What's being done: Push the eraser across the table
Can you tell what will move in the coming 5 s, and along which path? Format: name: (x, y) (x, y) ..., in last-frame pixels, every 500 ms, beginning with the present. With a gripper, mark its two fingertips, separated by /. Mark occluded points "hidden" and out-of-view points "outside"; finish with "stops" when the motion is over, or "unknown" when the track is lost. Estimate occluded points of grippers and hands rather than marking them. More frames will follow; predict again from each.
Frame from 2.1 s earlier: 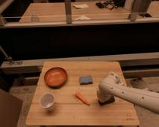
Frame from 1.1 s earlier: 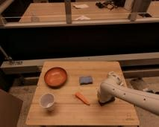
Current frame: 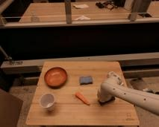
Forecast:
black rectangular eraser: (106, 100) (106, 100) (107, 99) (107, 98) (107, 97) (107, 96) (107, 95) (107, 98) (107, 99) (108, 100) (109, 100)
robot's right gripper: (100, 100)/(99, 99) (100, 99)/(99, 98) (100, 99)/(99, 98) (100, 98)/(99, 97) (100, 97)/(99, 96) (100, 96)/(99, 95) (100, 94)/(99, 93) (100, 93)/(99, 92) (101, 93)/(100, 92) (101, 94)/(100, 93) (102, 94)/(101, 93)

